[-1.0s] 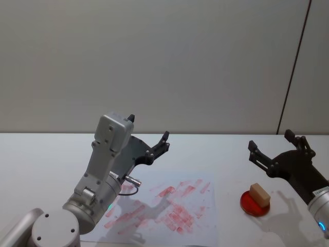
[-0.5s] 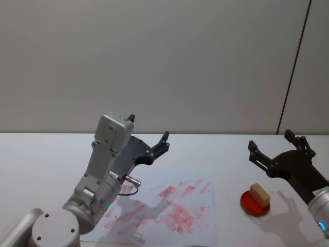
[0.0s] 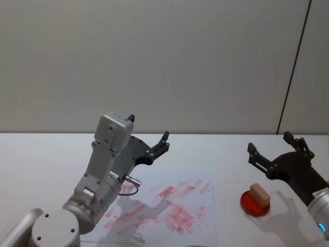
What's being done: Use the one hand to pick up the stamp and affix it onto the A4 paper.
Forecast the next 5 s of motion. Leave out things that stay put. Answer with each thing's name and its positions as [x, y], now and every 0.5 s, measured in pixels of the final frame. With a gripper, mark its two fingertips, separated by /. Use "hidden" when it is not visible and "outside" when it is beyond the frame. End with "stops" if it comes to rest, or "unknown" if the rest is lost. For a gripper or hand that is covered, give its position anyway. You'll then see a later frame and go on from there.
wooden block stamp: [260, 195] [260, 195] [260, 195] [260, 195] [260, 195] [261, 194] [254, 188] [228, 176] [204, 177] [197, 185] [194, 192]
robot's right gripper: [252, 147]/[285, 136] [249, 170]/[281, 157] [248, 184]/[279, 172] [245, 192]/[275, 180] [248, 194]/[268, 185] [256, 192]/[264, 188] [253, 184]/[259, 182] [224, 174]/[230, 170] [199, 175]/[206, 171] [192, 183]/[198, 180] [189, 190]/[195, 186]

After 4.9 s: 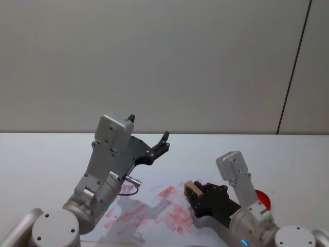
wooden block stamp: [194, 192] [193, 193] [194, 186] [204, 177] [227, 165] [246, 164] [254, 176] [256, 186] [256, 190] [256, 193] [256, 193]
robot's right gripper: [189, 189]/[195, 185] [188, 192]/[194, 188] [188, 192]/[194, 188] [196, 165]/[202, 161] [223, 152]/[229, 148] [242, 161]/[249, 158] [250, 174]/[257, 170] [251, 183]/[257, 180] [250, 187]/[257, 184] [245, 191]/[261, 183] [239, 180]/[268, 166]

